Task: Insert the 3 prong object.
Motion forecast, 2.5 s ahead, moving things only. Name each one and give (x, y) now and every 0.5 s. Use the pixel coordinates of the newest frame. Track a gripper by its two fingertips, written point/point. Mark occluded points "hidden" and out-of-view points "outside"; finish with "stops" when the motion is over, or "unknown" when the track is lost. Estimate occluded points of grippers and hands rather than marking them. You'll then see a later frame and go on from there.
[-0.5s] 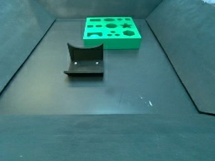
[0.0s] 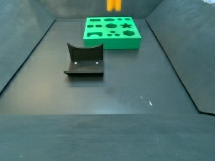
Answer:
orange three-prong object: (114, 4) (111, 10) (110, 19) (110, 21) (111, 22) (111, 24)
robot gripper: outside (100, 7)/(121, 7) (100, 18)/(120, 18) (101, 20)/(120, 20) (101, 22)/(120, 21) (102, 24)/(121, 23)

